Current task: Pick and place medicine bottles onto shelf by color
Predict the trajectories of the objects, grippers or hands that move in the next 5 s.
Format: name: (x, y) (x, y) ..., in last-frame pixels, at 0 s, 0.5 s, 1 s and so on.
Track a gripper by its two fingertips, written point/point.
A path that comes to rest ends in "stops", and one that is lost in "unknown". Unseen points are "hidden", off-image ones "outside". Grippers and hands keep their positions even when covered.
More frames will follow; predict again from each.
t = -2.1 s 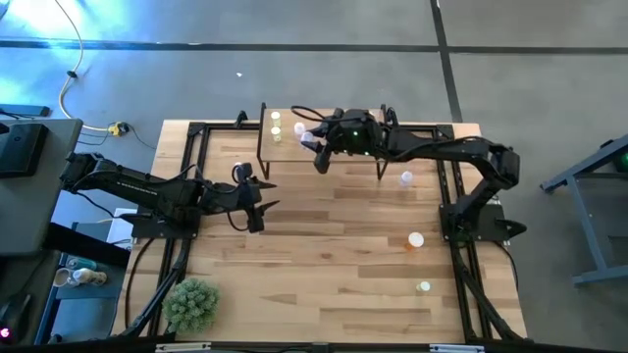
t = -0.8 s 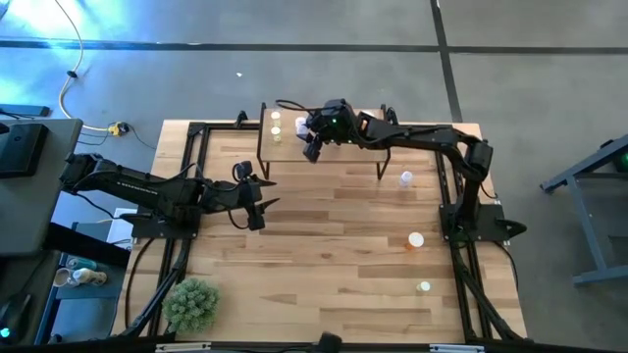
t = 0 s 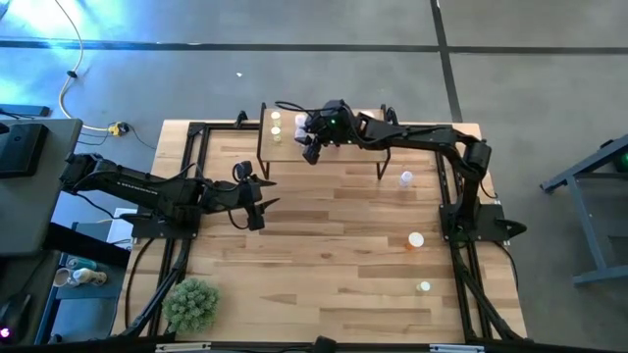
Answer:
robot's right gripper: (296, 139)/(299, 132) (296, 138)/(299, 131) (294, 137)/(300, 127) (303, 128)/(309, 117) (325, 159)/(329, 147) (346, 193)/(350, 182) (375, 207)/(381, 198) (396, 219)/(404, 212) (415, 225)/(425, 218) (420, 230)/(433, 220) (417, 233)/(431, 221)

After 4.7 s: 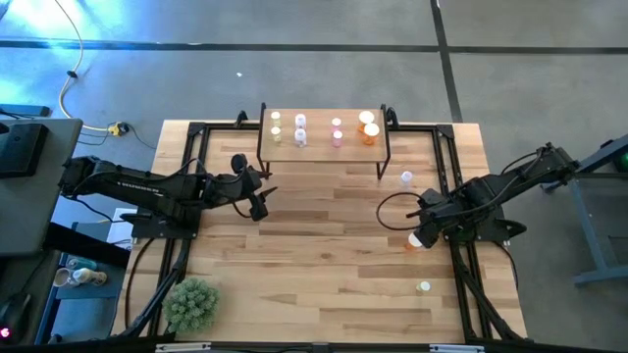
orange medicine bottle: (414, 241) (414, 241) hidden hidden hidden hidden (381, 202) (378, 160) (372, 140) hidden hidden
robot's right gripper: (421, 234)/(435, 222) (412, 238)/(425, 227) (410, 242)/(423, 231) (408, 244)/(421, 232) (411, 244)/(420, 237) (401, 243)/(410, 236) (379, 207)/(387, 200) (380, 162)/(390, 155) (375, 147)/(385, 140) (368, 153)/(377, 146) (369, 150)/(379, 144)

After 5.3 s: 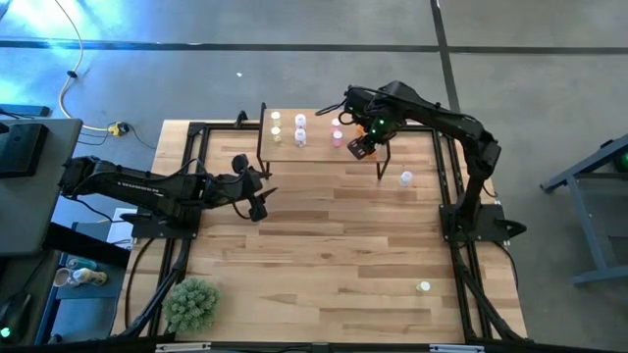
robot's right gripper: (368, 152)/(377, 145) (367, 152)/(378, 144) (365, 151)/(378, 142) (366, 150)/(379, 141) (368, 146)/(381, 137) (380, 123)/(394, 114) (359, 104)/(373, 94) (357, 115)/(370, 105) (360, 116)/(373, 106) stops

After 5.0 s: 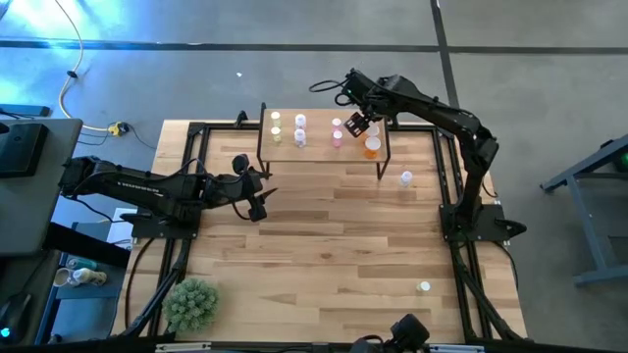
robot's left gripper: (272, 175)/(276, 188) (271, 173)/(275, 185) (255, 169)/(260, 181) (235, 168)/(242, 178) (230, 172)/(241, 178) (225, 170)/(237, 173) (229, 166)/(240, 168) (230, 164)/(241, 166) (233, 164)/(242, 166) (235, 165)/(241, 167) (232, 157)/(238, 158)
robot's right gripper: (362, 121)/(374, 110) (359, 111)/(371, 99) (370, 113)/(380, 99) (383, 123)/(395, 110) (387, 130)/(399, 118) stops

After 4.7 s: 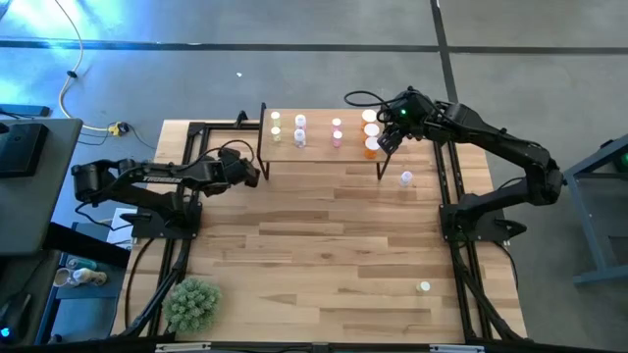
pink medicine bottle: hidden hidden hidden (264, 135) (287, 170) (305, 194) (311, 197) (312, 196) (312, 194) (312, 192) (313, 186)
robot's left gripper: (234, 164)/(240, 166) (232, 147)/(238, 149) (234, 121)/(241, 125) (262, 130)/(266, 136) (289, 166)/(291, 173) (306, 191)/(307, 199) (312, 193)/(313, 201) (313, 189)/(314, 197) (313, 189)/(315, 197) (313, 185)/(315, 199) (304, 173)/(308, 190)
robot's right gripper: (385, 130)/(398, 118) (385, 129)/(398, 118) (380, 136)/(391, 125) (367, 152)/(376, 139) (346, 174)/(351, 159) (328, 198)/(329, 180) (313, 209)/(313, 192) (312, 207)/(313, 194) (312, 204)/(313, 198) (312, 198)/(313, 192) (313, 193)/(314, 187)

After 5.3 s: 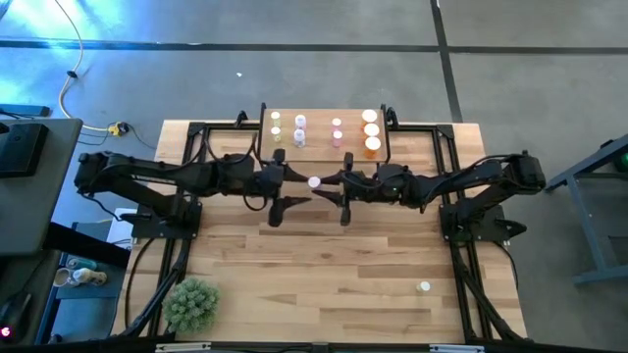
pink medicine bottle: (314, 183) (314, 187) (315, 186) (315, 185) (315, 183) (315, 179) (313, 179) (317, 182) (323, 186) stops
robot's left gripper: (311, 180)/(311, 197) (316, 173)/(317, 190) (317, 173)/(318, 190) (317, 177)/(317, 187) (317, 178)/(317, 185) (317, 177)/(317, 185) (312, 176)/(313, 182) (313, 184)/(314, 190) (322, 187)/(323, 193) stops
robot's right gripper: (312, 190)/(313, 183) (312, 196)/(312, 190) (312, 195)/(312, 188) (312, 193)/(312, 186) (312, 192)/(312, 185) (311, 194)/(313, 181) (329, 190)/(333, 174) (330, 172)/(333, 155) (322, 190)/(322, 174) (321, 193)/(322, 177) (322, 190)/(322, 180)

